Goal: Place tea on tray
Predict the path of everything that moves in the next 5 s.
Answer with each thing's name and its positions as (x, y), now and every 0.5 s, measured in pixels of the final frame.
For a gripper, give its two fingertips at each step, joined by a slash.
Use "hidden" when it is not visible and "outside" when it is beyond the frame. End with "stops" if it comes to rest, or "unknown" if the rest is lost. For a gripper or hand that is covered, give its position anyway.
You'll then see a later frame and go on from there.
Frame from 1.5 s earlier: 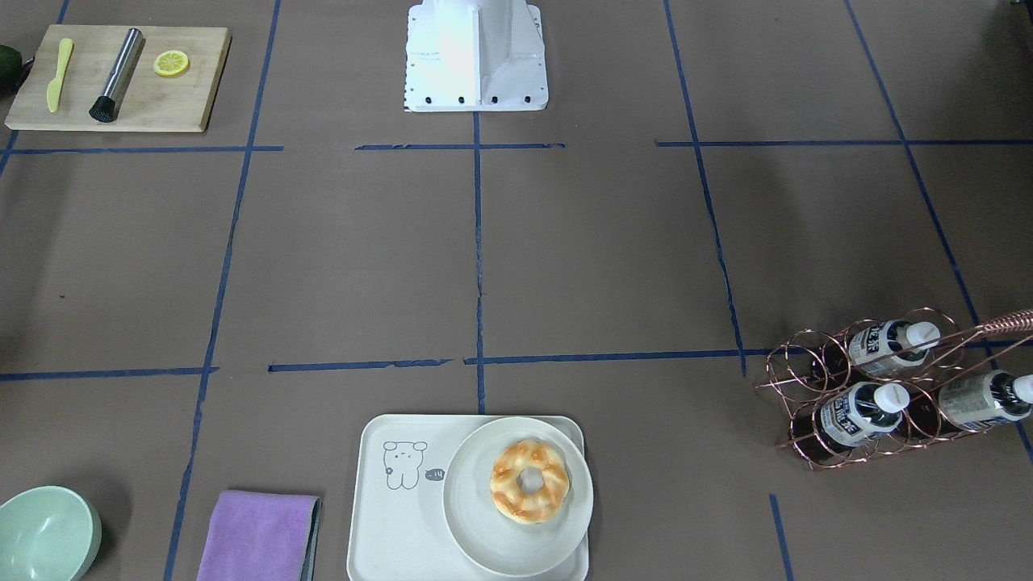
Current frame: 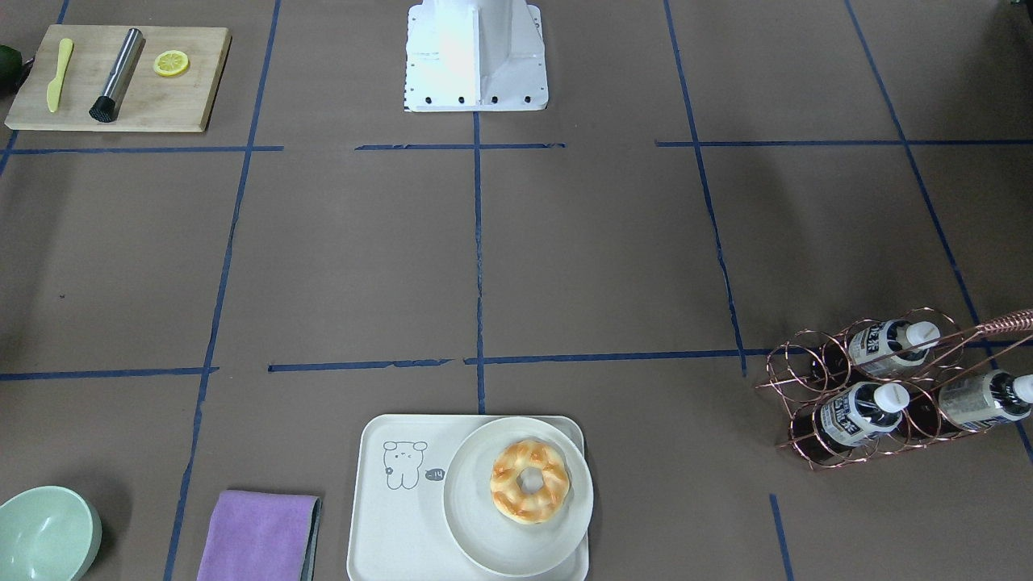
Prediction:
robot's left gripper: outside outside/(981, 243) (981, 262)/(911, 262) (938, 284)/(873, 288) (922, 303)/(868, 306) (929, 309)/(875, 312) (949, 324)/(895, 329) (951, 339)/(899, 345) (960, 341)/(908, 346) (959, 338)/(908, 342) (950, 340)/(905, 344)

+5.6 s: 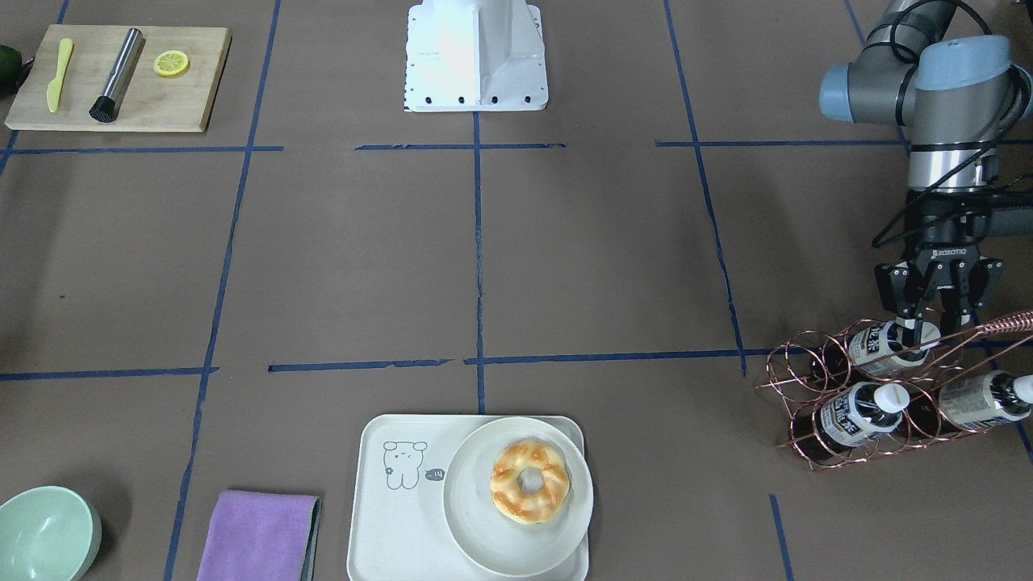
dark tea bottle with white cap: (872, 350) (879, 351) (886, 352) (899, 348) (912, 344) (924, 340) (941, 328) (951, 307) (945, 280) (854, 276) (764, 272)
robot's left gripper: (945, 344)/(909, 347) (940, 346)/(914, 347) (948, 346)/(922, 347) (973, 345)/(945, 345) (978, 342)/(950, 341) (997, 338)/(968, 336) (1031, 319)/(1004, 316) outside outside (1022, 252)/(998, 245) (908, 239)/(883, 236)

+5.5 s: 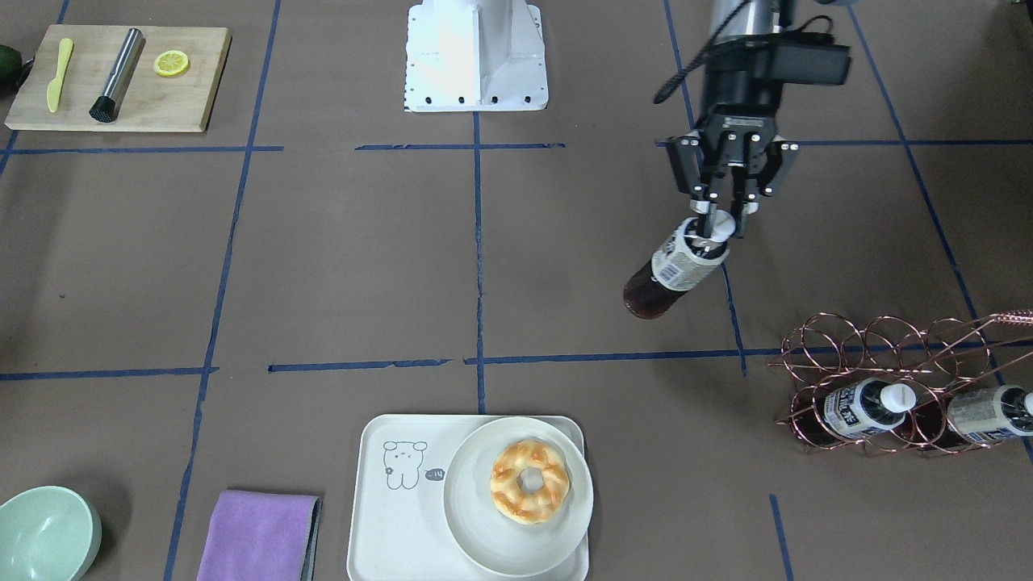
dark tea bottle with white cap: (676, 268) (585, 276) (514, 281) (489, 282) (479, 282) stops
robot's left gripper: (737, 237)/(711, 236) (580, 241)/(554, 243) (513, 250)/(487, 252) (499, 248)/(473, 251) (517, 225)/(451, 229) (578, 183)/(506, 180) (720, 188)/(651, 188) (922, 188)/(848, 181) outside/(1028, 197) outside outside

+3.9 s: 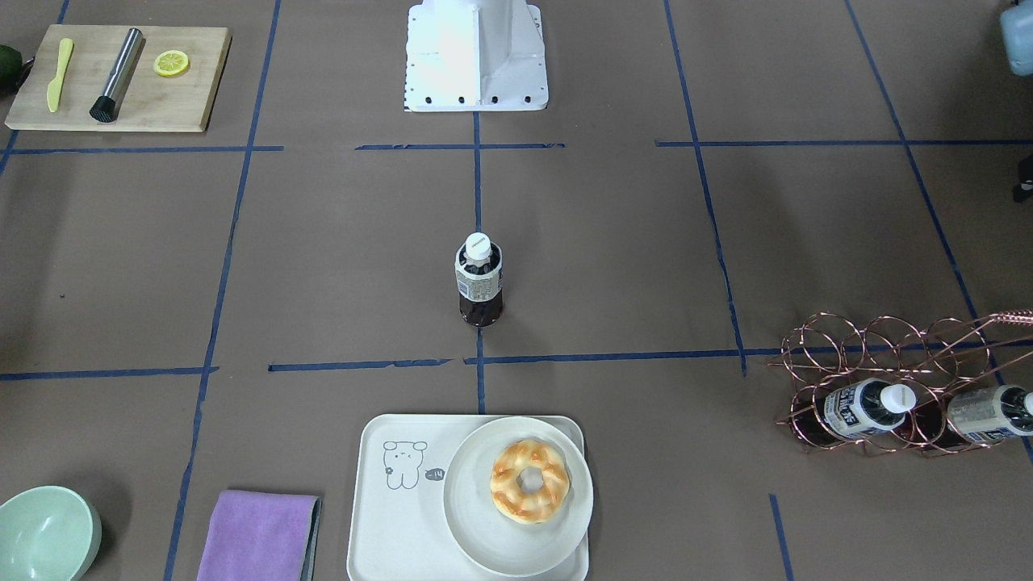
robot's left gripper: outside/(1016, 195) outside stops
robot's right gripper: outside outside outside (170, 240)/(96, 261) (358, 219)/(283, 230) (464, 223)/(389, 228) (494, 240)/(428, 243) (512, 246)/(451, 248) (507, 251)/(458, 252) (503, 253)/(462, 254) (493, 256)/(468, 256)

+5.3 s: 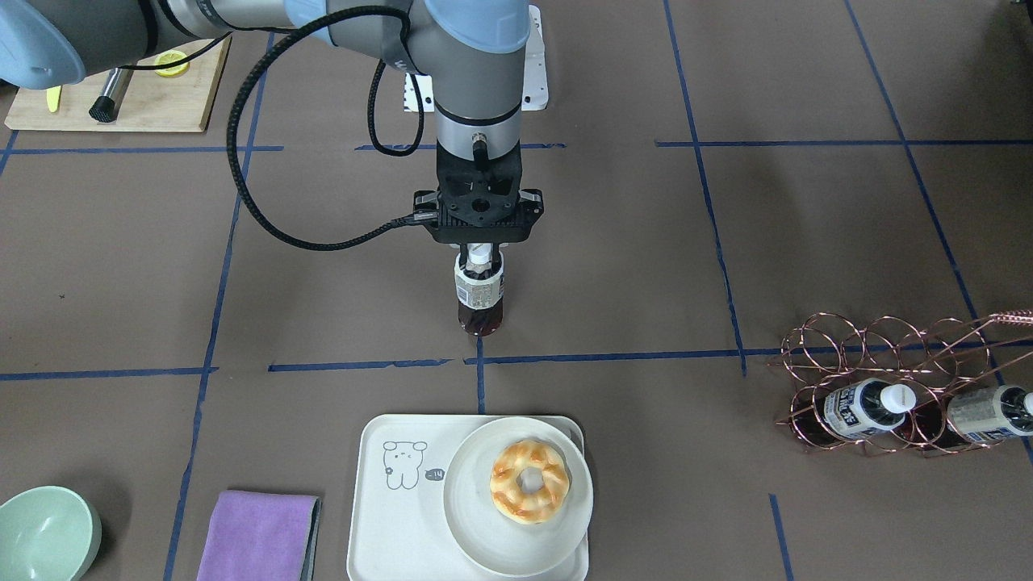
dark tea bottle with white cap: (479, 289) (443, 374) (414, 436) (399, 448) (386, 458) stops
robot's right gripper: (492, 260)/(466, 260) (446, 325)/(416, 325) (406, 437)/(374, 436) (381, 459)/(351, 459) (387, 457)/(357, 458) (397, 455)/(357, 455) (408, 449)/(321, 451) (227, 424)/(123, 436) outside outside outside

